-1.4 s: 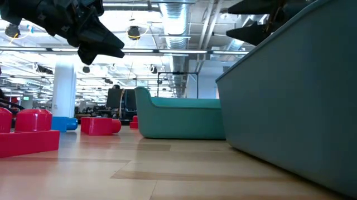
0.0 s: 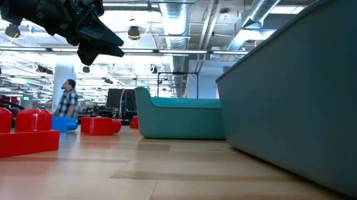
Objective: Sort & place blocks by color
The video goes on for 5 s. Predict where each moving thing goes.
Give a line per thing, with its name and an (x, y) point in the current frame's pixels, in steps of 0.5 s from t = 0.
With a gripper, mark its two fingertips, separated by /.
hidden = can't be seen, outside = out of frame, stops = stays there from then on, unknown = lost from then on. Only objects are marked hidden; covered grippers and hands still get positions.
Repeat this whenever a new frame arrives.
robot's right gripper: outside outside outside outside outside (320, 52)/(317, 73) (331, 59)/(325, 86) (330, 50)/(323, 85) (309, 55)/(305, 86) outside outside

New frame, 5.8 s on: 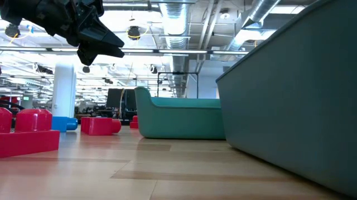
robot's left gripper: (124, 54)/(123, 46) (127, 51)/(128, 44) (133, 49)/(136, 45) (135, 60)/(138, 57) (137, 58)/(140, 53) (143, 72)/(147, 67) (140, 90)/(143, 90) (141, 90)/(145, 88) (140, 94)/(143, 92) (131, 99)/(131, 96) (89, 90)/(88, 86)
robot's right gripper: outside outside outside (222, 11)/(222, 12) (222, 1)/(222, 2) outside outside outside outside outside outside

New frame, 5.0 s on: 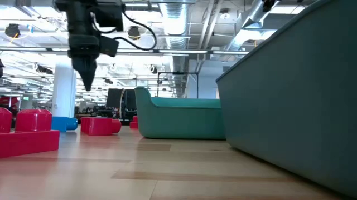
blue block: (64, 124) (64, 124) (64, 124) (64, 124) (109, 78) (150, 59) (177, 96) hidden hidden hidden hidden
robot's left gripper: (89, 90)/(88, 86) (58, 107)/(60, 105) (62, 113)/(65, 111) (49, 133)/(50, 135) (99, 86)/(101, 84) (148, 68)/(149, 64) (167, 95)/(171, 88) (172, 65)/(178, 52) (155, 32)/(158, 18) (150, 25)/(150, 11) (150, 19)/(150, 8)
robot's right gripper: outside outside outside outside outside outside outside outside outside outside (228, 8)/(228, 10)

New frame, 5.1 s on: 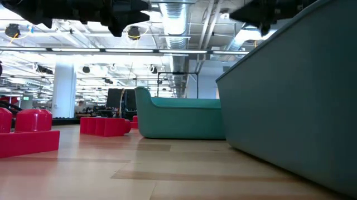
orange block: hidden hidden hidden hidden hidden hidden (224, 64) (219, 77) (213, 96) hidden hidden
robot's left gripper: (149, 17)/(148, 7) (129, 18)/(128, 8) (129, 16)/(126, 6) (129, 16)/(126, 5) (129, 15)/(125, 4) stops
robot's right gripper: (229, 18)/(230, 20) (252, 54)/(254, 61) (259, 71)/(270, 86) (270, 98)/(286, 105) (269, 126)/(290, 128) (281, 136)/(292, 137) (225, 63)/(232, 70) (201, 70)/(207, 78) (198, 73)/(206, 84) (210, 6)/(213, 23) (241, 2)/(245, 20)

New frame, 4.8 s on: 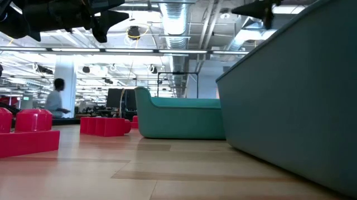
blue block: hidden hidden hidden hidden hidden hidden hidden hidden (127, 38) (149, 54) (162, 70)
robot's left gripper: (129, 14)/(125, 1) (129, 18)/(124, 6) (129, 20)/(122, 7) (114, 70)/(119, 70) (96, 97)/(110, 96) (97, 118)/(114, 119) (100, 126)/(113, 128) (110, 115)/(115, 116) (140, 52)/(142, 47) (173, 45)/(174, 37) (188, 58)/(187, 44)
robot's right gripper: outside/(232, 14) (252, 6)/(255, 26) (250, 29)/(255, 45) (235, 20)/(240, 36) (235, 23)/(240, 39) (235, 24)/(240, 39) (237, 16)/(242, 32) (237, 14)/(241, 31) (235, 15)/(240, 31) stops

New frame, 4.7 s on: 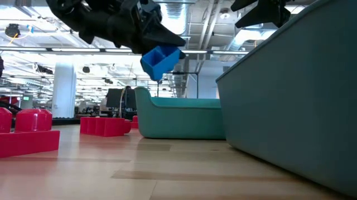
blue block: (160, 61) (163, 76) (166, 91) (166, 94) (166, 94) (166, 94) (168, 95) (171, 95) (173, 95) stops
red block: (105, 127) (105, 127) (105, 127) (108, 127) (111, 127) (114, 127) (106, 127) (95, 126) (84, 126) (84, 126) (88, 126)
teal bin: (186, 116) (186, 116) (186, 116) (186, 116) (186, 116) (186, 116) (188, 116) (191, 116) (194, 116) stops
robot's left gripper: (184, 53)/(184, 45) (184, 51)/(183, 35) (136, 8)/outside (111, 62)/(102, 46) (100, 103)/(93, 101) (109, 118)/(97, 120) (117, 124)/(107, 127) (95, 113)/(82, 115) (91, 110)/(81, 112) (97, 122)/(82, 124) (105, 90)/(94, 90)
robot's right gripper: (233, 14)/(238, 30) (234, 13)/(239, 30) (232, 14)/(238, 31) (218, 14)/(224, 29) (217, 17)/(223, 31) (217, 17)/(223, 31) (219, 14)/(224, 29) (221, 10)/(226, 26) stops

